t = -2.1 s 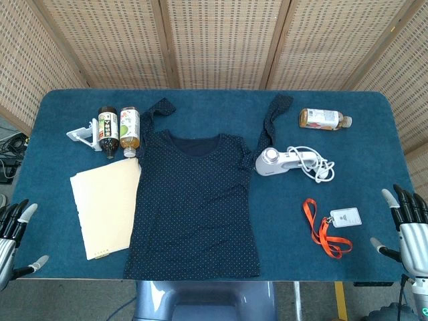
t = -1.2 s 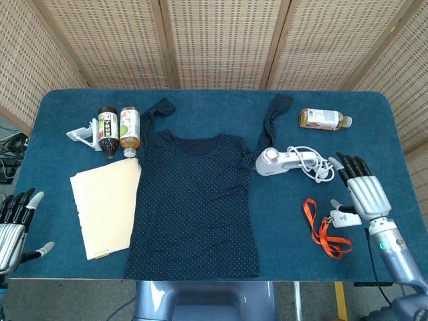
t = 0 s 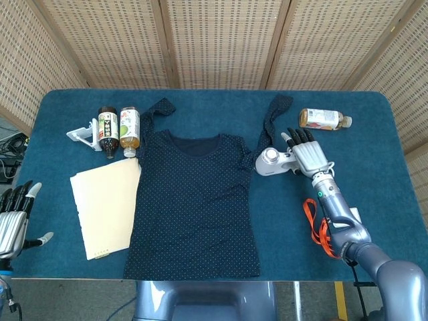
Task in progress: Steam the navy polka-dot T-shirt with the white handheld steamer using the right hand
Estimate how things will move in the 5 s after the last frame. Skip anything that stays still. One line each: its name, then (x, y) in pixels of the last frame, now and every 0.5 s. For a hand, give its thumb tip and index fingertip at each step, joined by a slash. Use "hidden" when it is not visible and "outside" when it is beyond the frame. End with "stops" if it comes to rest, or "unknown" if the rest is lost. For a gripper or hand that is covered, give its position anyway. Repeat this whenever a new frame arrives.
white handheld steamer: (290, 162) (290, 162) (290, 162) (290, 154) (302, 137) (274, 151) (223, 197) (212, 217) (221, 215) (241, 206) (230, 217)
right robot hand: (293, 169)/(282, 134) (290, 167)/(280, 131) (288, 163)/(278, 128) (288, 157)/(283, 138) (303, 139)/(299, 121) (277, 156)/(268, 137) (219, 194)/(213, 182) (206, 216)/(199, 203) (216, 215)/(208, 202) (236, 206)/(229, 192) (223, 216)/(216, 203)

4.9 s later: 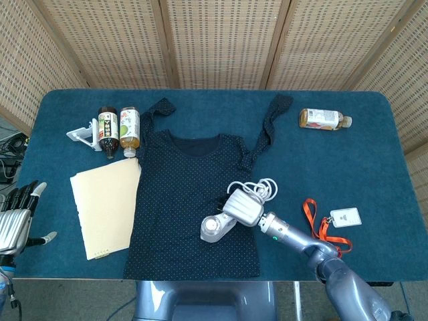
white handheld steamer: (233, 214) (217, 228) (232, 217) (237, 216) (232, 226) (236, 228) (241, 229) (236, 244) (237, 248) (247, 230) (235, 233)
right robot hand: (226, 213)/(220, 200) (209, 228)/(202, 217) (226, 217)/(219, 205) (231, 216)/(225, 204) (226, 226)/(220, 214) (230, 228)/(224, 216) (235, 230)/(228, 217) (228, 245)/(221, 234) (229, 248)/(222, 237) (241, 230)/(234, 217) (227, 233)/(219, 221)

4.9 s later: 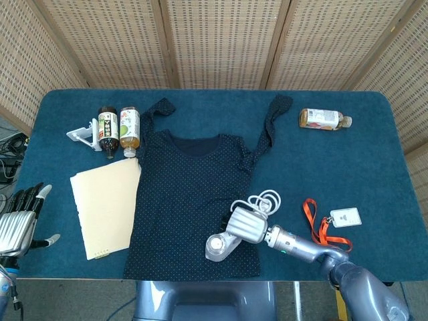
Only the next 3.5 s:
white handheld steamer: (238, 230) (224, 246) (229, 235) (255, 206) (293, 169) (313, 166) (307, 168) (305, 175)
right robot hand: (230, 230)/(223, 217) (214, 246)/(206, 235) (222, 236)/(215, 223) (250, 207)/(243, 193) (292, 170)/(285, 153) (308, 167)/(303, 149) (302, 169)/(296, 132) (296, 178)/(288, 146)

